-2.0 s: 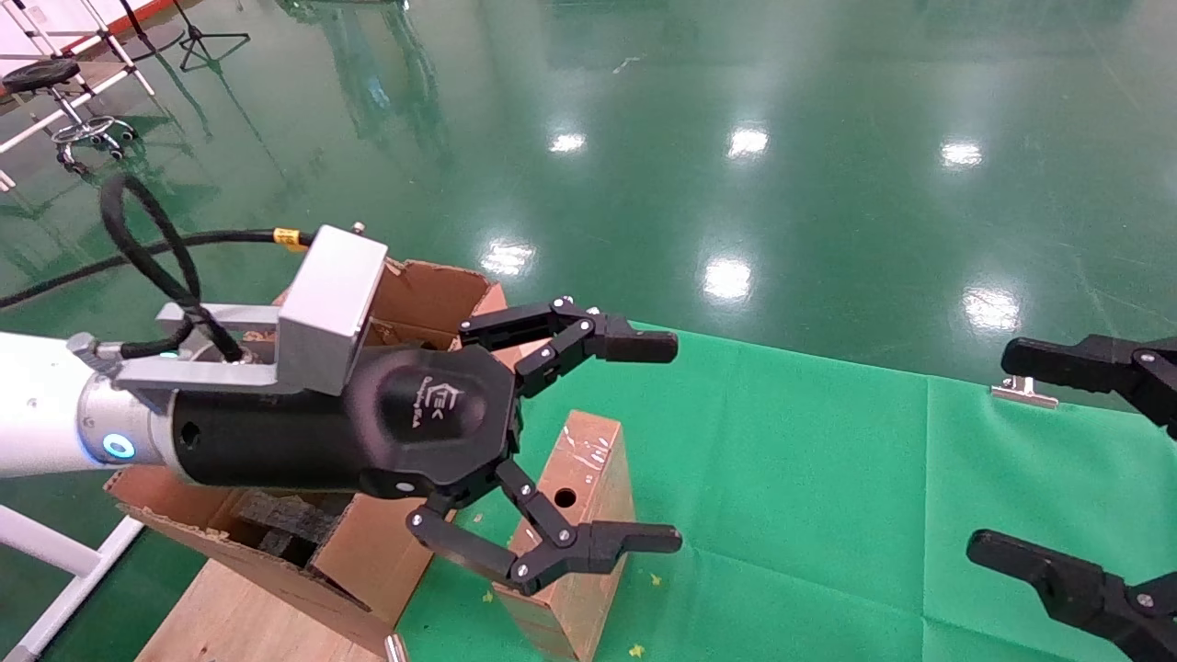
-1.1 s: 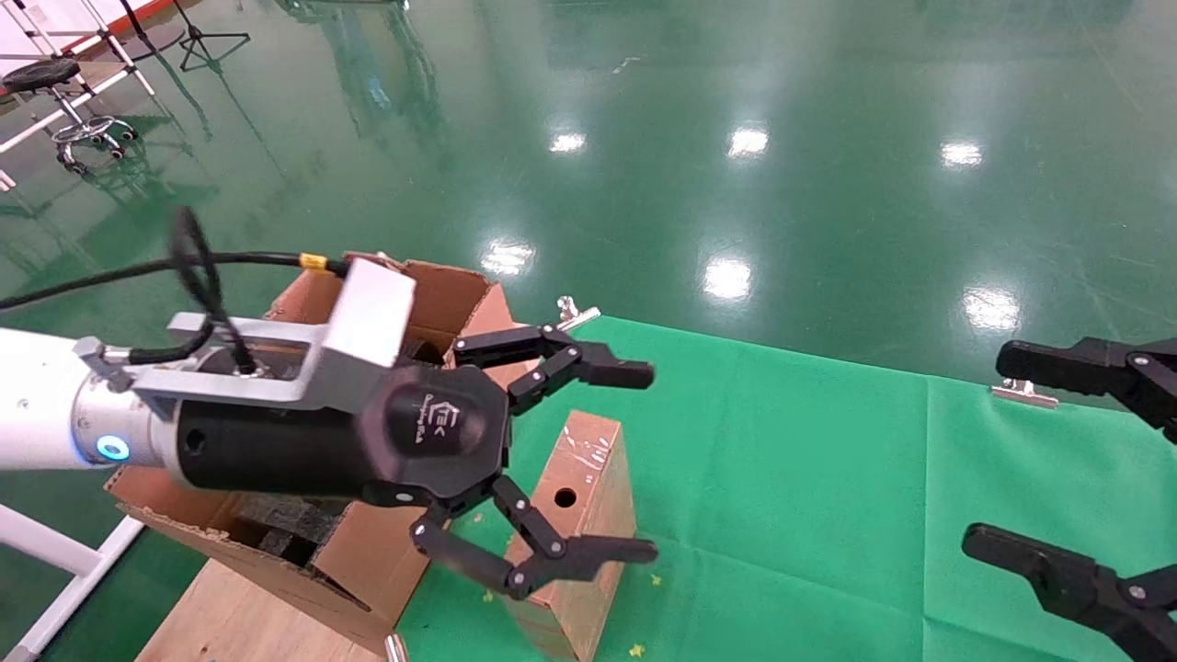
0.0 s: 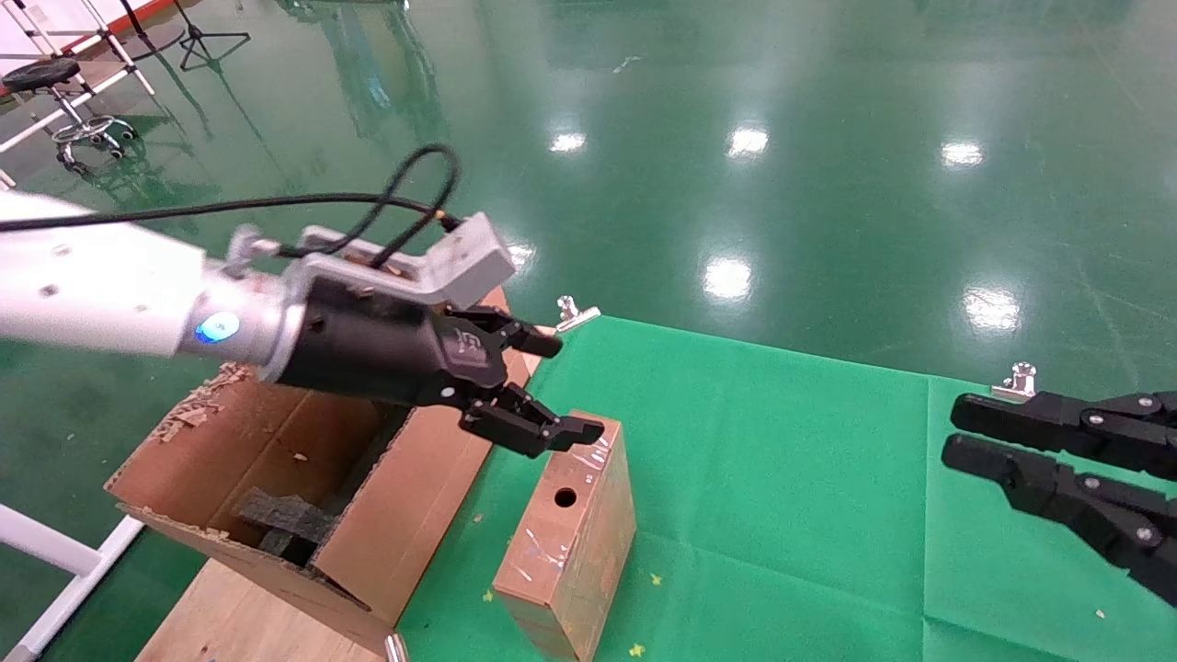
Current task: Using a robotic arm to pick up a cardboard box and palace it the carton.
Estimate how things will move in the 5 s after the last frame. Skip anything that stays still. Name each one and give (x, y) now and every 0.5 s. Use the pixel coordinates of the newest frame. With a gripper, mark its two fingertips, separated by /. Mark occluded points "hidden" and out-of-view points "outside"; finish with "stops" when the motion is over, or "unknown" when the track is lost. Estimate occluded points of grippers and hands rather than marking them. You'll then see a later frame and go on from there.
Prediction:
small taped cardboard box: (568, 535) (568, 535) (568, 535) (568, 535) (568, 535) (565, 535) (496, 444) (338, 217) (243, 353) (267, 395) (277, 405)
left gripper: (557, 346)/(601, 432) (609, 436)/(635, 458) (581, 508)/(612, 535) (575, 514)/(607, 539) (568, 521)/(602, 543) (562, 515)/(595, 536) (481, 412)/(513, 431) (294, 182)/(329, 199) (213, 320)/(243, 333) (239, 359)/(270, 371) (257, 373)/(289, 387)
right gripper: (954, 412)/(945, 451) (954, 425)/(949, 436) (954, 425)/(949, 436) (955, 415)/(946, 447) (956, 405)/(944, 458) (973, 380)/(949, 495) (994, 361)/(961, 530) (1004, 355)/(971, 546) stops

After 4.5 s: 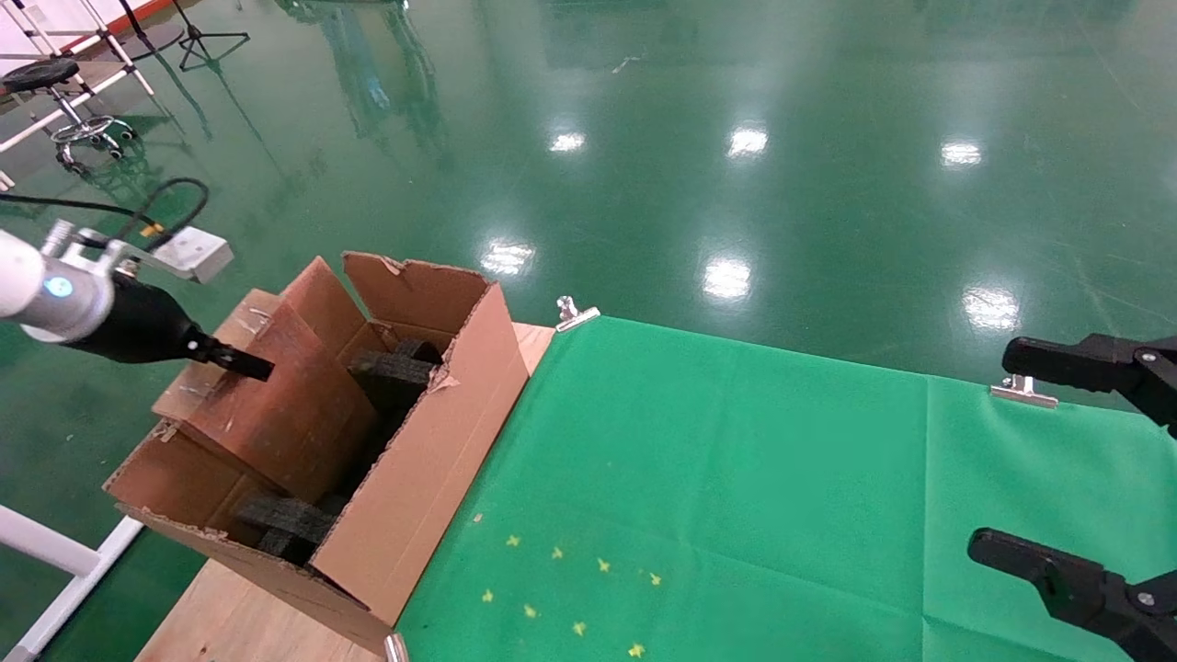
small taped cardboard box: (267, 395) (277, 405) (288, 415) (319, 442) (354, 473) stops
left gripper: (239, 359)/(270, 371) (257, 373)/(289, 387) (276, 388)/(307, 403) (282, 394)/(313, 409) (299, 377)/(328, 391) (357, 345)/(385, 357) (416, 313)/(442, 322) (485, 294)/(514, 318) (571, 293)/(608, 358) (616, 311)/(643, 424) (650, 334)/(663, 496)

